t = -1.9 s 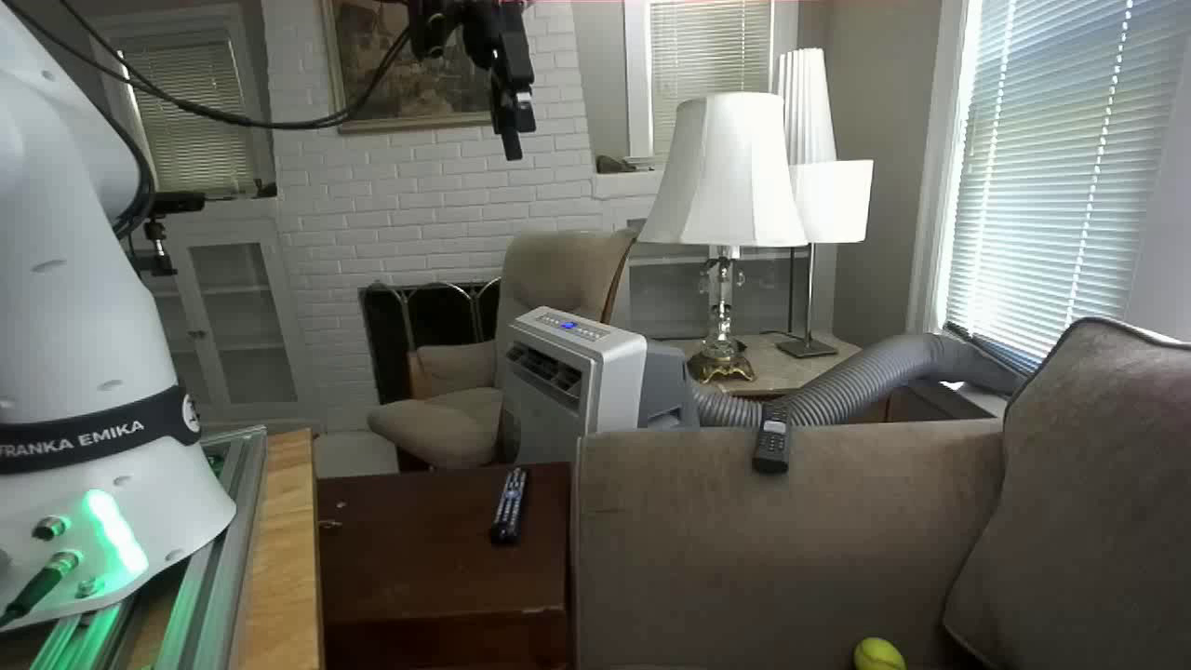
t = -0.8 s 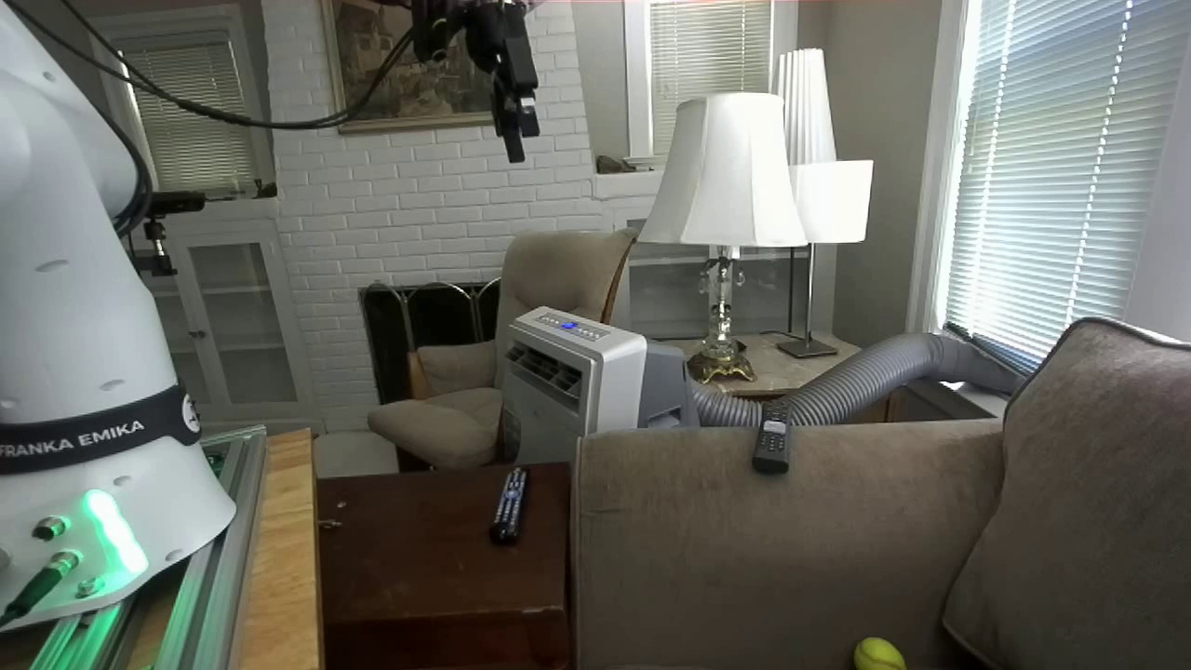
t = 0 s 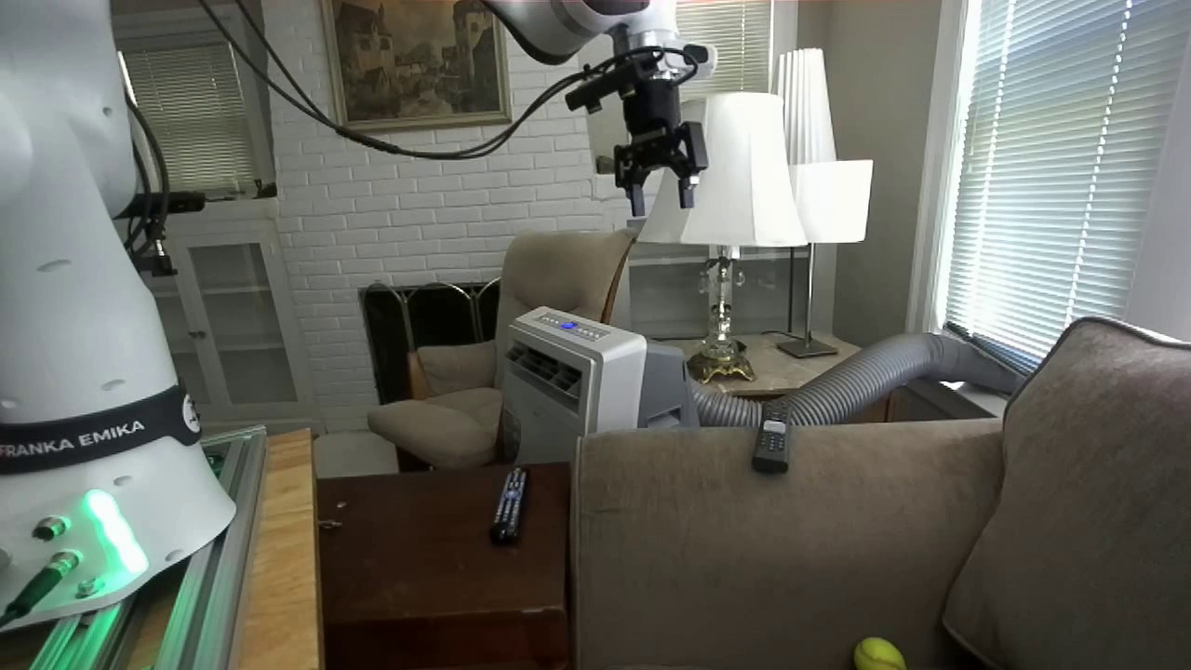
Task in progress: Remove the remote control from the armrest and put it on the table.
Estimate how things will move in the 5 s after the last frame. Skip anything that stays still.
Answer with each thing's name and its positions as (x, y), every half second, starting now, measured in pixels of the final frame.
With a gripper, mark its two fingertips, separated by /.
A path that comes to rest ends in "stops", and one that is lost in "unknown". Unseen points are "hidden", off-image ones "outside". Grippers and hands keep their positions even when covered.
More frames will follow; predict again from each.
gripper: (688, 207)/(643, 216) (712, 223)/(665, 229) (727, 274)/(680, 276) (761, 333)/(709, 331) (783, 339)/(728, 336) (792, 360)/(738, 358) (802, 394)/(748, 389) (818, 403)/(761, 399) (812, 420)/(756, 415) (806, 433)/(751, 426) (790, 443)/(758, 438)

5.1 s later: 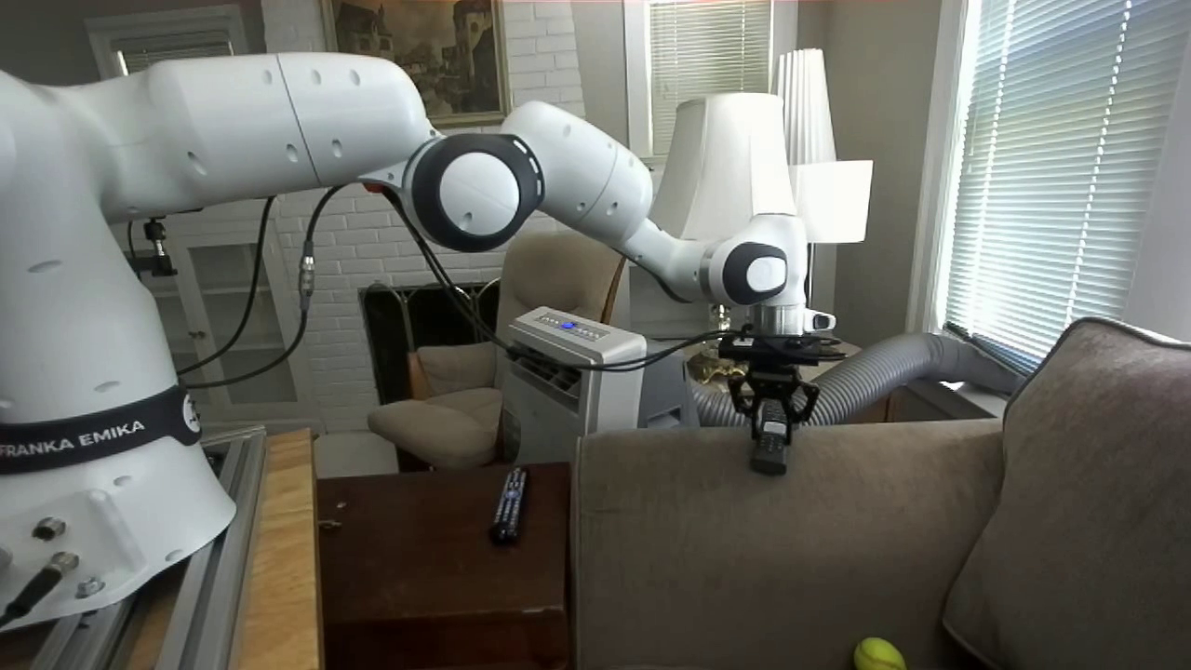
small grey remote control: (770, 445) (771, 443) (772, 441) (772, 441) (772, 441) (774, 419) (776, 389) (778, 359) (759, 324) (738, 288) (728, 275)
gripper: (789, 443)/(759, 439) (791, 425)/(761, 422) (801, 406)/(757, 403) (798, 417)/(744, 412) (796, 437)/(742, 431) (788, 447)/(751, 443) (784, 433)/(754, 431) (797, 369)/(766, 370) (771, 296)/(739, 296) (744, 272)/(713, 272) (745, 285)/(715, 285)

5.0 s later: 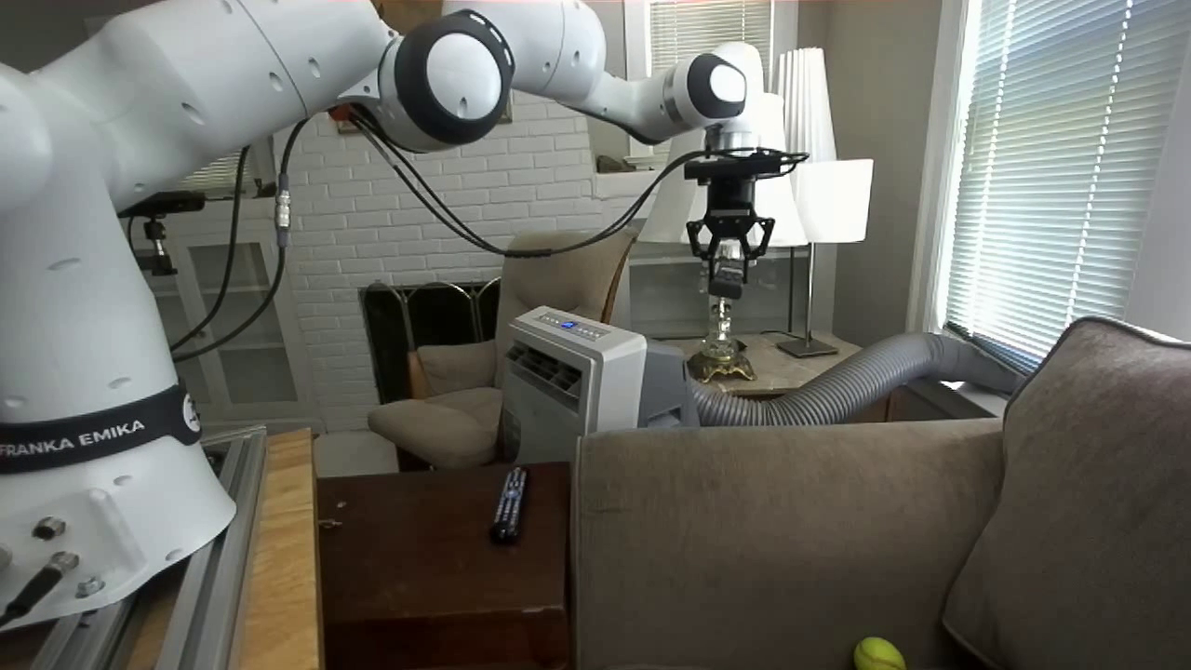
small grey remote control: (728, 275) (694, 324) (662, 323) (622, 290) (564, 305) (479, 364) (477, 419) (514, 443) (549, 443) (545, 454) (531, 464)
gripper: (745, 285)/(715, 285) (697, 349)/(671, 350) (690, 314)/(666, 318) (644, 287)/(622, 290) (589, 306)/(567, 306) (501, 374)/(476, 368) (482, 423)/(455, 419) (527, 446)/(502, 446) (561, 449)/(536, 447) (560, 461)/(535, 456) (563, 462)/(538, 457)

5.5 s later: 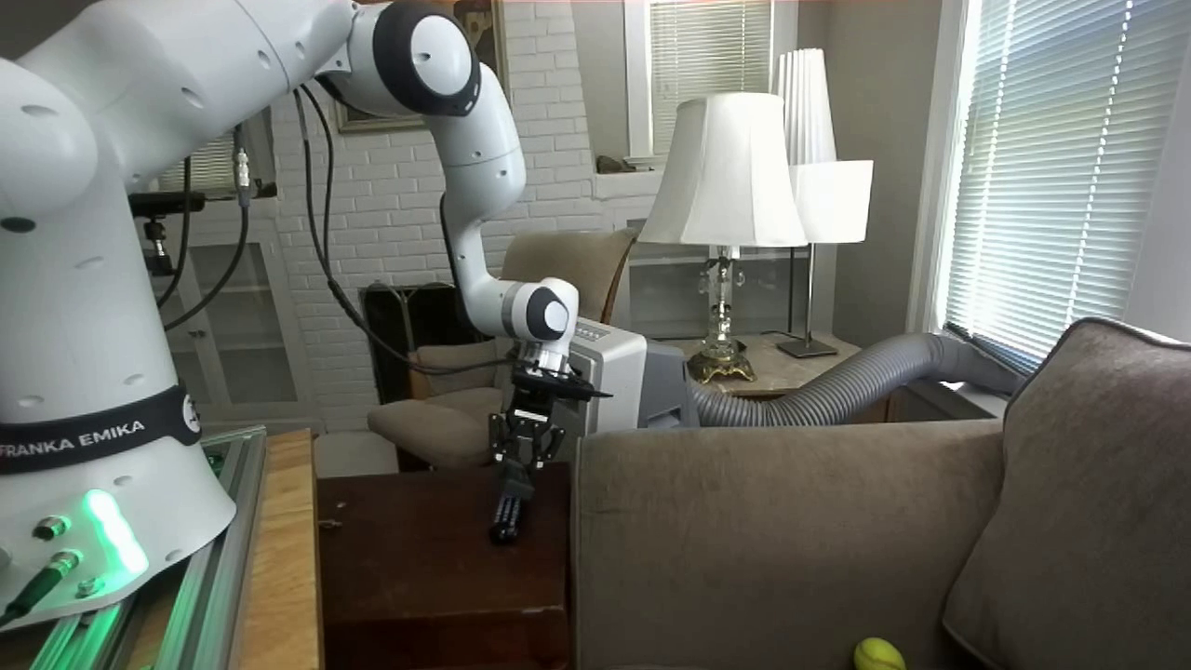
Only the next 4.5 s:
small grey remote control: (517, 475) (511, 474) (508, 474) (519, 483) (535, 492) (543, 508) stops
gripper: (531, 481)/(504, 477) (517, 482)/(489, 483) (526, 475)/(498, 480) (540, 482)/(512, 487) (556, 490)/(529, 496) (561, 505)/(535, 512) (561, 511)/(528, 518) (556, 458)/(509, 470) (547, 405)/(495, 407) (537, 362)/(488, 347)

